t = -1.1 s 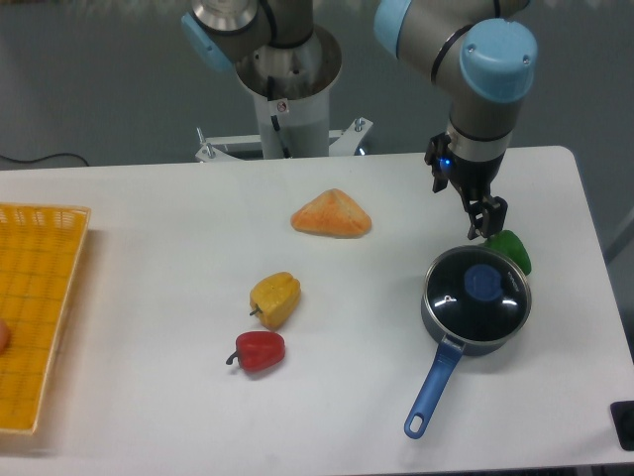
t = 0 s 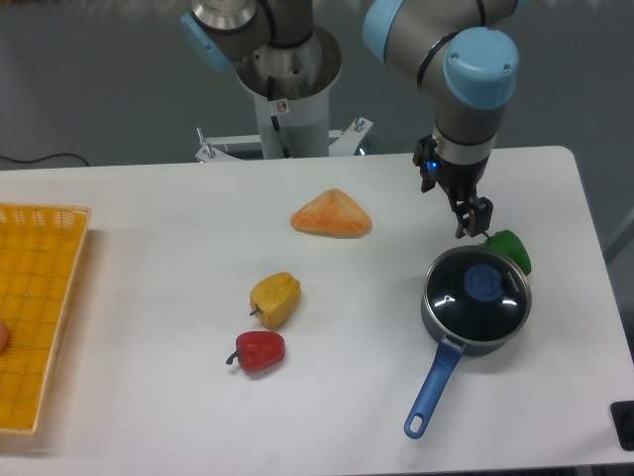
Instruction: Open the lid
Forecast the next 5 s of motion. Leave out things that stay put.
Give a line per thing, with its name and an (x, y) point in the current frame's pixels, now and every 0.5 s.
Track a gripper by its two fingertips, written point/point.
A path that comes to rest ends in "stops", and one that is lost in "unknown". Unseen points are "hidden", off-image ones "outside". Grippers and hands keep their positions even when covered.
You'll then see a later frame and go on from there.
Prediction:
gripper: (457, 232)/(426, 189) (469, 240)/(434, 200) (504, 246)/(468, 206) (504, 274)/(464, 235) (507, 295)/(467, 254) (502, 302)/(466, 260) (501, 303)/(465, 261) (498, 309)/(467, 264) (479, 308)/(461, 259) (486, 303)/(468, 253) (486, 303)/(469, 256)

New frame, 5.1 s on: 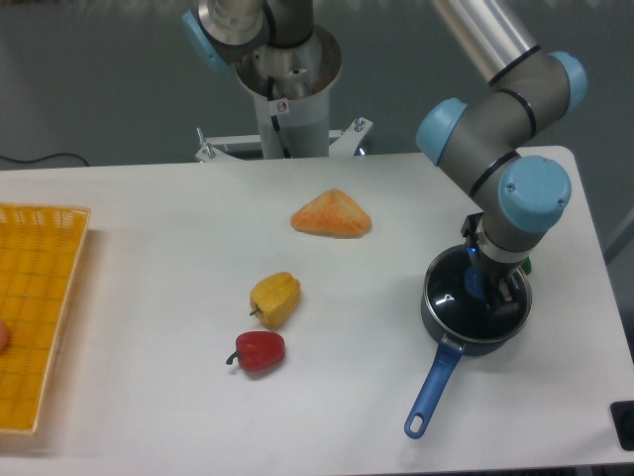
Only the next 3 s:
glass lid with blue knob: (477, 294) (481, 296) (480, 296) (479, 292) (469, 284) (439, 283) (402, 292)
gripper: (486, 303)/(469, 257) (484, 297)/(472, 265) (480, 296)/(469, 269) (483, 290)/(471, 264) (475, 277)/(462, 251) (441, 279)/(426, 254) (404, 289)/(387, 265)

